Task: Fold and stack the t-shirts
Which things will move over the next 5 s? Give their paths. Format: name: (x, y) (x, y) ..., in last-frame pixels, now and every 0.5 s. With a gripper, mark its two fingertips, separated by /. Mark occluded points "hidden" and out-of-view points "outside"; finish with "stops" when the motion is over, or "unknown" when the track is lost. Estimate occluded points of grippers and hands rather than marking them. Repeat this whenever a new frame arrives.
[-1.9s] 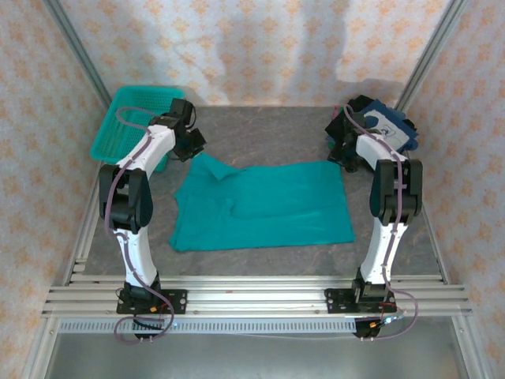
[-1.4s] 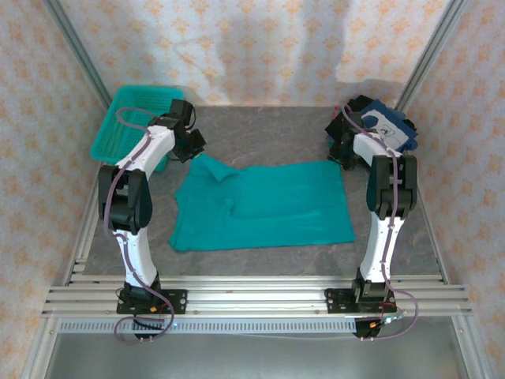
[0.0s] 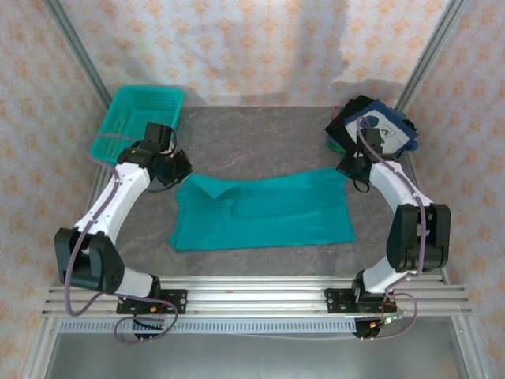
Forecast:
robot's left gripper: (188, 172)/(188, 172) (184, 199)/(184, 199) (178, 231)/(187, 223) (178, 229)/(193, 216) (208, 224)/(222, 223) (210, 221)/(219, 225) (215, 225)/(215, 225) (219, 232)/(224, 233) (182, 226)/(198, 224) (188, 232)/(198, 229) (185, 232)/(186, 232)
robot's right gripper: (348, 169)/(348, 169) (348, 194)/(348, 194) (342, 208)/(355, 217) (327, 196)/(343, 209) (308, 204)/(324, 215) (309, 203)/(325, 214) (309, 203)/(326, 214) (309, 204)/(325, 215) (309, 203)/(325, 213) (308, 202)/(325, 212) (313, 205)/(331, 215)

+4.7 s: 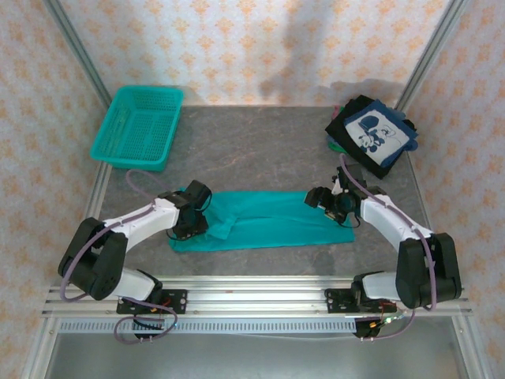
teal t-shirt: (263, 219) (259, 220) (256, 221) (257, 222) (259, 223) (260, 223) (253, 213) (246, 202) (238, 192) stops
robot's left gripper: (192, 233)/(198, 231) (182, 234)/(183, 233) (177, 230)/(177, 230) (173, 236)/(180, 234) (160, 186)/(181, 177) (199, 215)/(199, 215) (212, 185)/(212, 185) (235, 140)/(236, 139) (240, 136)/(251, 131) (194, 111)/(215, 104) (191, 256)/(208, 250)
robot's right gripper: (308, 203)/(325, 213) (318, 209)/(336, 219) (326, 209)/(337, 214) (325, 206)/(342, 215) (333, 175)/(350, 182) (329, 213)/(329, 213) (324, 221)/(324, 221) (276, 235)/(276, 235) (236, 240)/(241, 245) (273, 222)/(287, 232) (261, 250)/(277, 254)

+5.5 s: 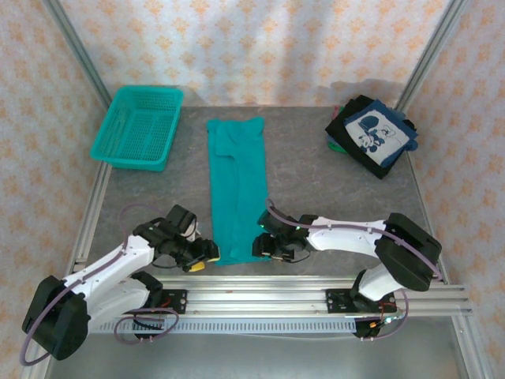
teal t-shirt: (238, 192) (238, 192) (238, 193) (237, 193) (239, 171) (239, 169) stops
robot's left gripper: (204, 264)/(218, 258) (215, 260)/(224, 255) (219, 257)/(219, 257) (211, 254)/(211, 254) (210, 204)/(210, 204) (209, 180)/(209, 180) (204, 159)/(215, 152) (182, 149)/(197, 137) (204, 218)/(217, 208) (210, 214)/(218, 206) (217, 206)/(217, 206)
robot's right gripper: (257, 253)/(272, 256) (256, 253)/(270, 256) (264, 256)/(264, 256) (257, 252)/(257, 252) (265, 199)/(265, 199) (265, 173)/(265, 173) (258, 142)/(270, 149) (277, 156)/(293, 166) (264, 197)/(274, 205) (262, 196)/(269, 203) (264, 203)/(264, 203)

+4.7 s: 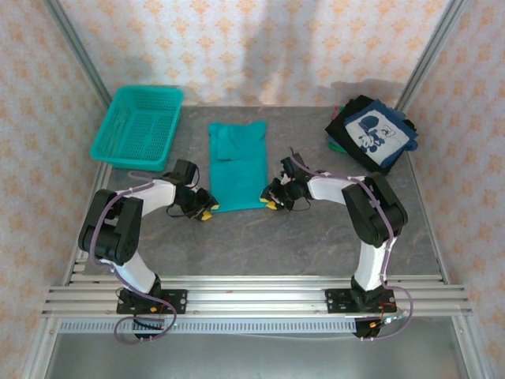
teal t-shirt: (239, 167) (243, 167) (245, 196) (245, 191) (245, 186) (245, 184) (246, 183) (246, 182) (247, 181) (248, 180) (274, 158)
robot's left gripper: (211, 213)/(217, 208) (214, 205)/(214, 205) (205, 225)/(205, 225) (208, 196)/(208, 196) (213, 171)/(213, 171) (220, 154)/(220, 154) (201, 113)/(224, 96) (169, 173)/(195, 165) (154, 197)/(181, 188) (147, 197)/(176, 187) (147, 197)/(177, 188)
robot's right gripper: (262, 200)/(266, 204) (266, 205)/(266, 205) (266, 236)/(266, 236) (271, 206)/(271, 206) (276, 175)/(276, 175) (278, 161)/(279, 161) (281, 138)/(299, 147) (268, 163)/(289, 166) (264, 168)/(283, 170) (265, 169)/(267, 169) (286, 135)/(286, 135)

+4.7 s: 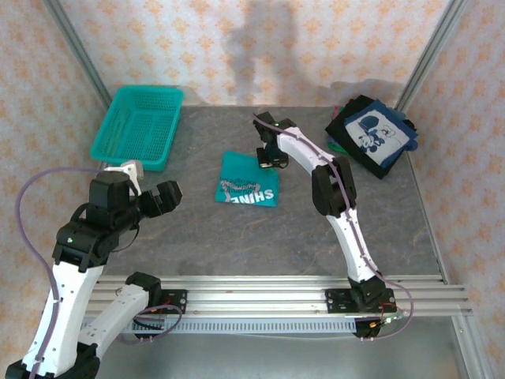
teal t-shirt: (249, 180) (291, 144) (332, 111) (359, 96) (360, 108) (365, 121) (371, 130) (374, 132) stops
robot's left gripper: (146, 196)/(176, 187) (149, 196)/(178, 187) (153, 195)/(182, 187) (154, 198)/(183, 190) (154, 198)/(183, 190) (154, 198)/(183, 190) (155, 201)/(184, 192) (153, 191)/(183, 183) (147, 179)/(178, 172) (127, 194)/(159, 185) (137, 195)/(166, 187)
robot's right gripper: (270, 166)/(270, 166) (301, 109)/(301, 109) (338, 92)/(338, 92) (369, 72)/(370, 73) (372, 81)/(373, 81) (389, 113)/(389, 113) (399, 127)/(406, 134) (396, 133)/(413, 152) (394, 144)/(414, 166) (359, 194)/(381, 212) (347, 183)/(373, 193)

